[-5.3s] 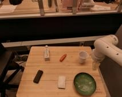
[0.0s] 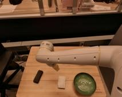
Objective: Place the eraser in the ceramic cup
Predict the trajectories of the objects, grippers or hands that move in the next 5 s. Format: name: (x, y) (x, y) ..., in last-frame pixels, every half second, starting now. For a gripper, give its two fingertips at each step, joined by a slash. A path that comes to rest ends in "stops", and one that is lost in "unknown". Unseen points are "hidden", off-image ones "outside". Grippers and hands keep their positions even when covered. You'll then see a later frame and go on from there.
robot's right gripper: (58, 70)/(49, 60) (55, 71)/(46, 62) (54, 72)/(43, 63) (52, 73)/(41, 65) (50, 74)/(39, 66) (48, 75)/(37, 68) (47, 76)/(35, 70) (46, 76)/(34, 70) (45, 77)/(33, 71) (44, 76)/(33, 71) (44, 76)/(33, 70)

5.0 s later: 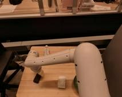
robot's right gripper: (44, 76)/(33, 70) (43, 75)/(34, 69) (43, 74)/(34, 68) (40, 72)/(35, 68) (41, 72)/(35, 67) (41, 73)/(34, 66) (42, 74)/(33, 65) (41, 75)/(33, 66) (40, 75)/(32, 66) (40, 76)/(32, 66) (40, 76)/(32, 66)

